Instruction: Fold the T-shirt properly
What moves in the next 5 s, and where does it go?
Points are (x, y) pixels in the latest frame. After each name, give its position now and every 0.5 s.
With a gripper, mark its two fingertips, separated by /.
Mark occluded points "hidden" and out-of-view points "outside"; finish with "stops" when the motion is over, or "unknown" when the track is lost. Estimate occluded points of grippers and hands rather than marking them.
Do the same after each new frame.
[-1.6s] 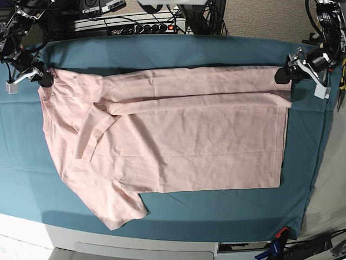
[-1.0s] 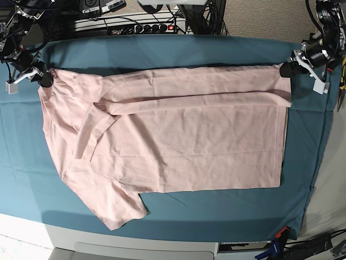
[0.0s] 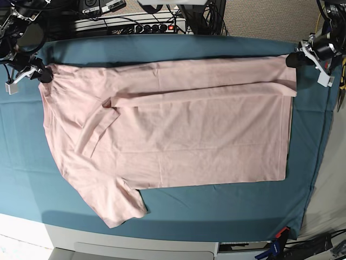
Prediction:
pink T-shirt: (163, 128) (162, 125) (162, 121) (162, 118) stops
robot's left gripper: (292, 66)/(292, 66) (295, 60)/(294, 60) (295, 59)/(294, 59) (295, 57)/(294, 57) (295, 56)/(294, 56) (295, 56)/(294, 56) (298, 58)/(292, 57) (307, 60)/(299, 58) (338, 83)/(330, 81) (340, 100)/(331, 98) (339, 97)/(330, 94)
robot's right gripper: (53, 74)/(52, 74) (48, 69)/(47, 69) (49, 63)/(48, 63) (50, 60)/(49, 60) (52, 56)/(51, 55) (54, 56)/(53, 55) (53, 58)/(48, 56) (34, 57)/(28, 54) outside (22, 168)/(14, 165) (55, 167)/(46, 163)

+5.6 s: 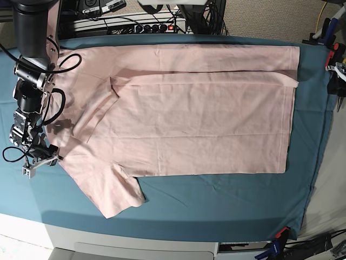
robot's left gripper: (339, 97)/(330, 95) (339, 97)/(330, 95) (339, 97)/(330, 95) (339, 97)/(330, 95) (339, 97)/(330, 94) (339, 97)/(330, 94) (344, 109)/(335, 107) (329, 126)/(321, 125) (309, 159)/(302, 162) (286, 164)/(280, 168) (280, 166)/(279, 166)
robot's right gripper: (58, 159)/(51, 156) (59, 161)/(52, 158) (63, 167)/(56, 164) (67, 164)/(58, 160) (71, 160)/(62, 156) (67, 156)/(66, 155) stops

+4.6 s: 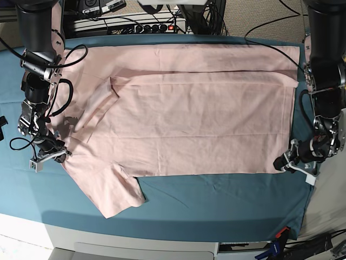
pink T-shirt: (162, 116) (162, 116) (162, 116) (161, 115) (160, 110) (160, 105) (161, 100) (161, 96) (161, 94) stops
robot's left gripper: (283, 165)/(277, 169) (280, 165)/(279, 166) (279, 166)/(279, 166) (273, 170)/(272, 170) (285, 168)/(285, 168) (288, 140)/(288, 140) (291, 137)/(291, 137) (291, 135)/(290, 136) (293, 122)/(292, 122) (292, 122)/(292, 122) (291, 115)/(291, 116)
robot's right gripper: (67, 155)/(66, 155) (67, 155)/(66, 155) (67, 156)/(66, 155) (63, 155)/(62, 154) (57, 149)/(56, 149) (63, 133)/(62, 134) (50, 123)/(49, 124) (49, 117)/(48, 117) (49, 111)/(48, 112) (49, 106)/(48, 106) (50, 105)/(49, 105)

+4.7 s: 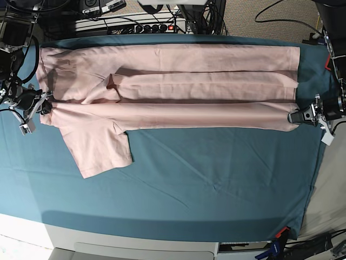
pink T-shirt: (161, 93) (161, 92) (161, 91) (161, 90) (161, 90) (161, 90) (161, 90) (161, 90) (162, 89) (166, 86) (168, 85)
robot's left gripper: (292, 122)/(292, 122) (294, 114)/(293, 114) (297, 115)/(296, 115) (300, 114)/(295, 115) (302, 123)/(297, 123) (302, 136)/(297, 135) stops
robot's right gripper: (49, 105)/(48, 106) (51, 104)/(50, 105) (51, 100)/(50, 101) (53, 99)/(44, 102) (28, 121)/(18, 123) (60, 152)/(52, 149) (83, 157)/(75, 154) (88, 155)/(81, 152) (89, 146)/(89, 146) (95, 110)/(94, 111) (104, 72)/(104, 72)

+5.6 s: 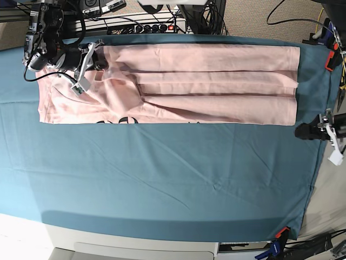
robot's left gripper: (304, 139)/(299, 138) (345, 159)/(340, 159) outside/(342, 159) outside/(342, 159) outside/(342, 159) outside/(342, 159) outside/(342, 159) (328, 132)/(323, 132) (320, 107)/(315, 109) (317, 88)/(311, 88) (298, 93)/(293, 95)
robot's right gripper: (105, 60)/(104, 60) (112, 60)/(111, 61) (134, 55)/(133, 55) (124, 50)/(121, 53) (123, 60)/(115, 68) (132, 61)/(125, 69) (145, 65)/(140, 74) (100, 115)/(88, 121) (87, 118)/(75, 122) stops

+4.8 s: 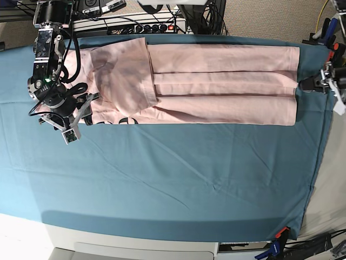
pink T-shirt: (168, 84) (168, 84) (168, 84) (168, 84) (168, 84) (168, 84) (168, 84) (165, 83) (151, 83) (142, 83) (136, 83)
robot's left gripper: (307, 89)/(302, 90) (293, 94)/(289, 95) (286, 100)/(282, 102) (284, 101)/(280, 102) (283, 99)/(280, 100) (283, 99)/(280, 100) (281, 99)/(281, 99) (272, 92)/(271, 92) (223, 89)/(222, 88) (195, 97)/(194, 96) (175, 101)/(174, 100)
robot's right gripper: (89, 118)/(77, 122) (89, 118)/(77, 122) (89, 118)/(77, 122) (89, 118)/(77, 122) (89, 118)/(77, 122) (89, 118)/(77, 122) (89, 118)/(77, 122) (63, 120)/(50, 122) (50, 115)/(38, 114) (55, 107)/(43, 106) (55, 107)/(43, 106)

